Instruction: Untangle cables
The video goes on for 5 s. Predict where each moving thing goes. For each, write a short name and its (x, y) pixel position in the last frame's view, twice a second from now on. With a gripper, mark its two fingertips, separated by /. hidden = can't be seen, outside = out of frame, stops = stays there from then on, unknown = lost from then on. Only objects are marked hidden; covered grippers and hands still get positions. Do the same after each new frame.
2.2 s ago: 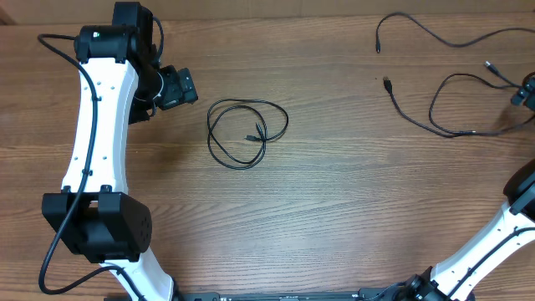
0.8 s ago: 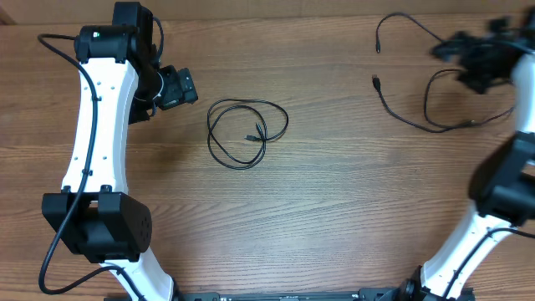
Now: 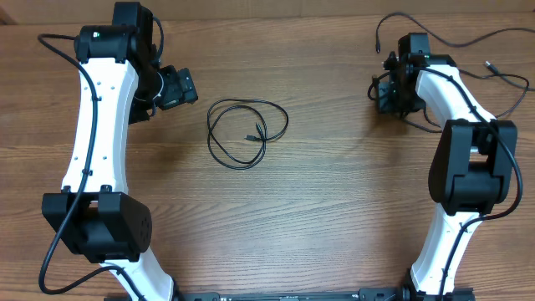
black cable with dark plugs: (452, 106) (453, 108) (454, 109) (454, 109) (454, 109) (454, 109) (457, 118) (462, 128) (461, 126) (461, 125) (461, 121)
robot's right gripper: (381, 109)/(396, 108) (389, 115)/(390, 115) (393, 127)/(393, 127) (386, 101)/(407, 103) (376, 111)/(395, 110) (380, 117)/(395, 116) (388, 121)/(388, 121) (400, 108)/(425, 113) (418, 98)/(445, 107) (423, 103)/(426, 104) (417, 106)/(417, 106)

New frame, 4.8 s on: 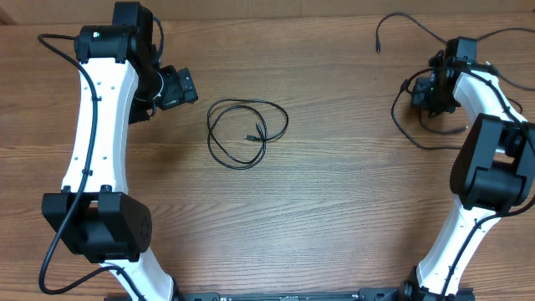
robot's left gripper: (151, 117)/(192, 101) (151, 117)/(192, 101) (151, 117)/(192, 101) (151, 117)/(192, 101) (151, 117)/(192, 101) (151, 117)/(192, 101) (165, 119)/(203, 98) (205, 117)/(245, 104) (196, 143)/(231, 129) (211, 147)/(230, 139) (224, 150)/(224, 150)
robot's right gripper: (418, 104)/(418, 104) (429, 108)/(430, 109) (431, 87)/(450, 92) (367, 73)/(388, 82) (287, 113)/(324, 114) (280, 124)/(317, 130) (283, 126)/(307, 131) (275, 126)/(305, 133) (281, 129)/(300, 134) stops

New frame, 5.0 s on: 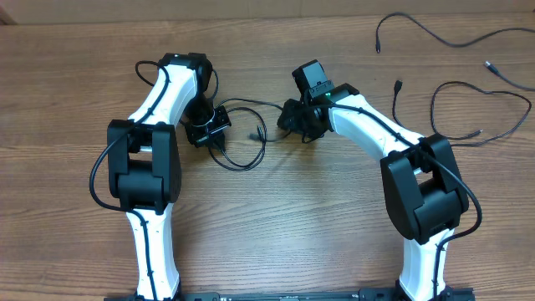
black cable with silver plugs: (246, 135) (244, 137) (234, 134) (215, 119) (231, 104) (227, 120) (223, 136) (217, 149) (215, 157) (223, 160) (233, 165)
robot's left gripper: (224, 150)/(224, 150) (227, 141)/(227, 141) (220, 119)/(220, 119) (199, 109)/(199, 109) (219, 93)/(220, 93) (238, 94)/(238, 94) (220, 99)/(221, 99) (207, 113)/(207, 113) (195, 122)/(195, 122) (209, 121)/(209, 120) (213, 120)/(213, 120)
robot's right gripper: (282, 126)/(298, 130) (282, 127)/(299, 131) (288, 140)/(301, 143) (266, 137)/(286, 139) (259, 145)/(284, 145) (268, 141)/(298, 144) (326, 139)/(338, 143) (303, 127)/(326, 131) (264, 143)/(277, 128) (226, 173)/(240, 144) (231, 157)/(241, 144)

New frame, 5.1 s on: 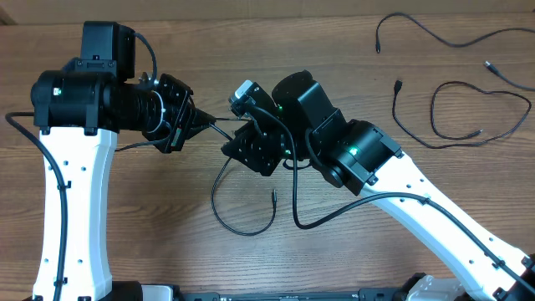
black cable with silver plugs: (235, 166) (233, 166) (230, 171) (279, 163) (327, 155) (400, 158) (479, 158) (483, 161) (405, 141) (375, 155) (403, 162)
robot's left gripper: (213, 120)/(213, 120) (207, 118)/(207, 118) (205, 120)/(209, 113) (183, 137)/(215, 100) (175, 136)/(210, 102) (174, 136)/(210, 104) (172, 137)/(209, 105) stops
robot's right gripper: (232, 156)/(241, 143) (237, 152)/(242, 145) (239, 147)/(239, 147) (290, 103)/(290, 103) (362, 111)/(362, 111) (476, 121)/(476, 121) outside outside (444, 119)/(444, 119) (426, 137)/(426, 137) (485, 145)/(485, 145)

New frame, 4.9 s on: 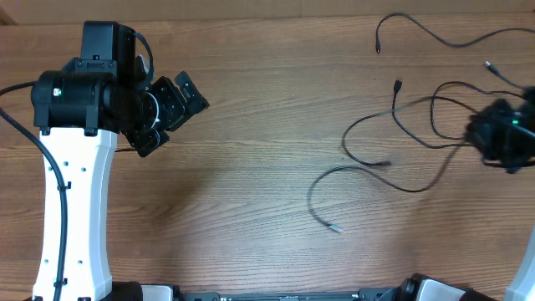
black cable with silver plugs: (391, 161) (450, 169) (453, 176) (456, 182) stops
robot's left gripper: (169, 136)/(206, 104) (169, 136)/(206, 104) (169, 136)/(206, 104) (169, 136)/(206, 104) (169, 135)/(206, 103) (169, 135)/(206, 103) (153, 135)/(193, 104) (146, 135)/(186, 104) stops
robot's right gripper: (466, 144)/(466, 144) outside outside (514, 138)/(533, 171) (471, 130)/(492, 157) (454, 134)/(470, 151) (450, 137)/(465, 153) (446, 125)/(461, 141) (432, 125)/(440, 134) (432, 129)/(442, 138) (434, 130)/(440, 135)

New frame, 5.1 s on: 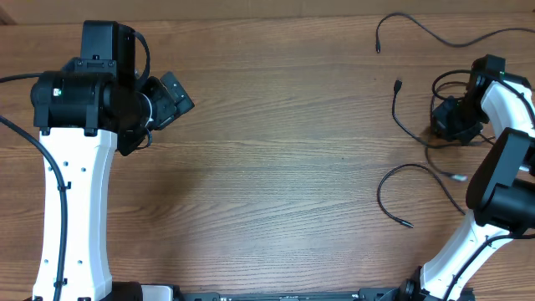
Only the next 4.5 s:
black cable with silver plugs: (456, 182) (456, 183) (458, 186) (459, 190) (459, 194) stops
robot's right gripper: (435, 133)/(437, 136) (442, 137)/(442, 137) (450, 156)/(450, 156) (465, 167)/(465, 167) (438, 183)/(440, 185) (414, 180)/(437, 212) (496, 130)/(516, 171) (533, 177)/outside outside outside

